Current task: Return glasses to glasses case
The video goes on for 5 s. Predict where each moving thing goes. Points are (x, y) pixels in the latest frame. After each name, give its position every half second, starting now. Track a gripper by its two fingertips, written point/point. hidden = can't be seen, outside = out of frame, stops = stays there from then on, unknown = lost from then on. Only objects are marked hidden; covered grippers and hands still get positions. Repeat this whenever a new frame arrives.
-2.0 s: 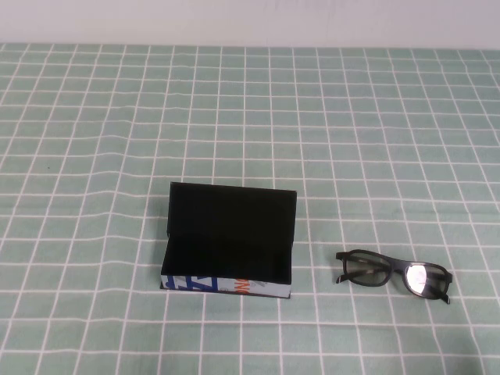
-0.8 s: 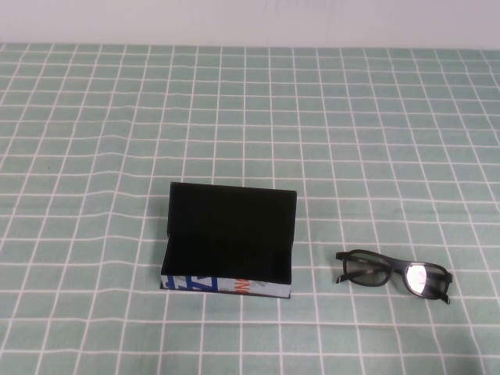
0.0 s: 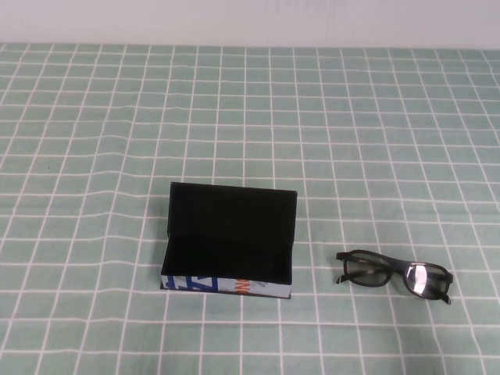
black-framed glasses: (395, 275) (395, 275) (395, 275) (395, 275) (395, 275) (395, 275) (395, 275) (396, 270) (401, 258) (377, 230) (270, 225)
robot's right gripper: outside outside outside outside (429, 238)/(430, 235) (395, 261)/(400, 231) (392, 281)/(395, 252) (386, 293)/(389, 275) (393, 280)/(395, 267) (370, 241)/(372, 226) (254, 221)/(254, 205)

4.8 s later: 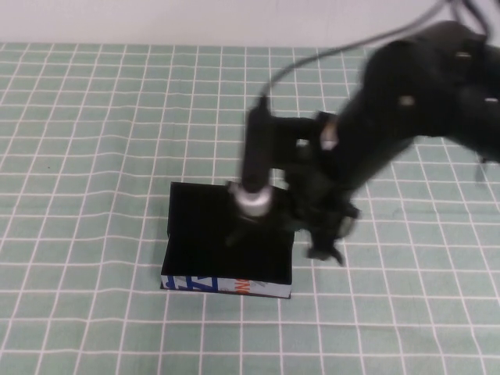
black-framed glasses: (293, 215) (237, 241) (234, 243) (232, 245) (229, 254) (227, 261) stops
robot's right gripper: (291, 223)/(291, 206) (237, 243)/(236, 228) (230, 244)/(230, 230) (230, 250)/(231, 227) (229, 260)/(230, 232) (238, 230)/(238, 222) (405, 64)/(405, 64) outside outside outside outside

